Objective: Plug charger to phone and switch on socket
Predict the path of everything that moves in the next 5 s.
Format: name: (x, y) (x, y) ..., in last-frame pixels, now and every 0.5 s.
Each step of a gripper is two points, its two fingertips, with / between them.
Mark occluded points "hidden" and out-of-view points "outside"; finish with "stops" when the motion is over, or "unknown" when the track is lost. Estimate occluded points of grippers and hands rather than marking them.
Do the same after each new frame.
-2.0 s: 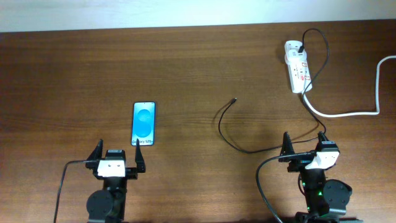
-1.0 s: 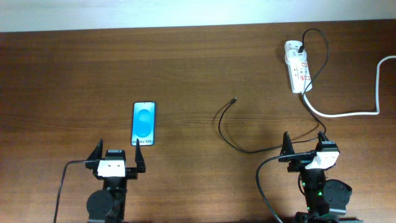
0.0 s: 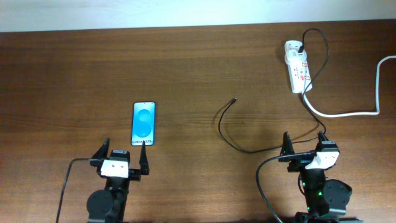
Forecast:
robot's left gripper: (110, 140)/(143, 143) (110, 139)/(144, 143) (110, 139)/(144, 143) (113, 142)/(147, 146) (109, 133)/(144, 139) (133, 123)/(163, 133) (147, 120)/(173, 130) (134, 107)/(163, 110) (128, 113)/(157, 111) (129, 118)/(157, 116) (133, 121)/(160, 119)

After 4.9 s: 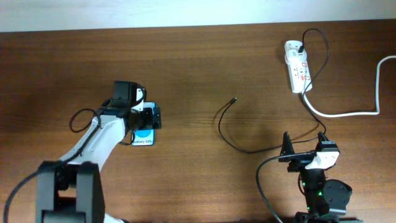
blue-screen smartphone: (144, 124) (144, 124) (144, 124) (144, 124) (143, 124) (143, 124) (142, 124) (142, 124) (142, 124) (143, 126) (145, 115)
robot's left gripper: (132, 121)/(159, 119) (132, 120)/(159, 120) (131, 120)/(157, 120) (130, 121)/(157, 122) (130, 125)/(156, 126) (132, 125)/(153, 126) (133, 125)/(154, 126) (133, 125)/(153, 126) (133, 125)/(154, 126) (134, 126)/(154, 127) (136, 116)/(157, 116)

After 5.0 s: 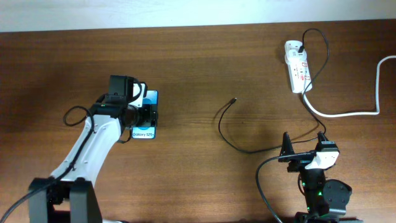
blue-screen smartphone: (145, 115) (155, 115) (162, 124) (167, 128) (172, 125) (181, 121) (187, 120) stops
robot's left gripper: (136, 116)/(157, 116) (147, 120)/(166, 112) (158, 130)/(174, 119) (159, 133)/(176, 122) (162, 128)/(178, 116) (181, 127)/(192, 112) (184, 128)/(192, 111) stops

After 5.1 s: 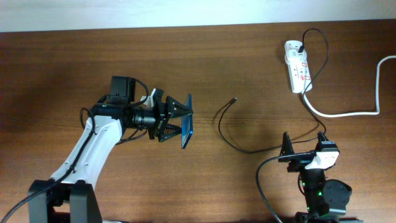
blue-screen smartphone: (187, 121) (186, 121) (181, 122) (172, 122) (162, 120) (155, 123) (151, 122) stops
robot's left gripper: (184, 129)/(192, 112) (183, 129)/(192, 113) (175, 129)/(190, 118) (165, 127)/(184, 119) (153, 123)/(174, 119) (145, 126)/(167, 123) (140, 126)/(163, 122) stops
robot's right gripper: (285, 134)/(317, 133) (285, 134)/(317, 133) (285, 134)/(317, 133) (285, 134)/(317, 133) (285, 134)/(317, 133) (285, 134)/(317, 133) (285, 134)/(317, 133) (285, 134)/(317, 133) (278, 136)/(307, 132) (256, 153)/(268, 145) (251, 162)/(259, 154)

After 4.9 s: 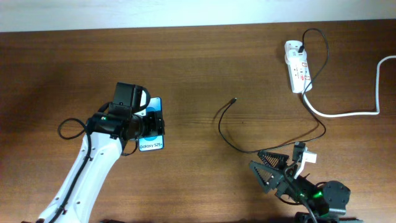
black charger cable: (289, 105) (289, 105) (289, 105) (289, 105) (289, 105) (289, 105) (289, 105) (289, 105) (289, 105) (290, 106) (293, 112)
robot's right gripper: (251, 163)/(259, 153) (255, 150)/(270, 147) (264, 129)/(285, 137) (258, 125)/(276, 141) (237, 114)/(255, 127) (228, 103)/(240, 117) (223, 102)/(231, 111) (222, 98)/(228, 105) (228, 104)/(229, 104) (223, 112)/(224, 112) (229, 130)/(229, 130)

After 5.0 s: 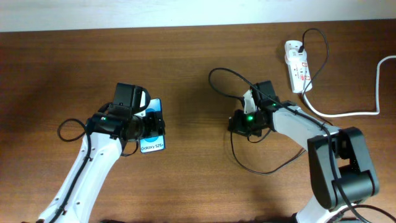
blue-screen smartphone: (151, 126) (151, 126) (151, 126) (152, 125) (155, 120) (161, 111) (167, 105) (170, 101) (174, 99) (177, 98) (177, 98)
robot's left gripper: (140, 129)/(163, 125) (141, 130)/(163, 124) (141, 130)/(163, 124) (142, 131)/(164, 123) (148, 128)/(166, 114) (157, 120)/(169, 101) (166, 115)/(175, 95) (168, 108)/(175, 86) (172, 109)/(178, 87) stops
robot's right gripper: (229, 130)/(229, 130) (230, 132)/(230, 132) (220, 128)/(242, 132) (229, 117)/(255, 121) (214, 132)/(240, 137) (231, 129)/(257, 122) (218, 110)/(234, 112) (182, 123)/(201, 115) (177, 111)/(193, 105) (179, 106)/(186, 103) (178, 104)/(184, 102)

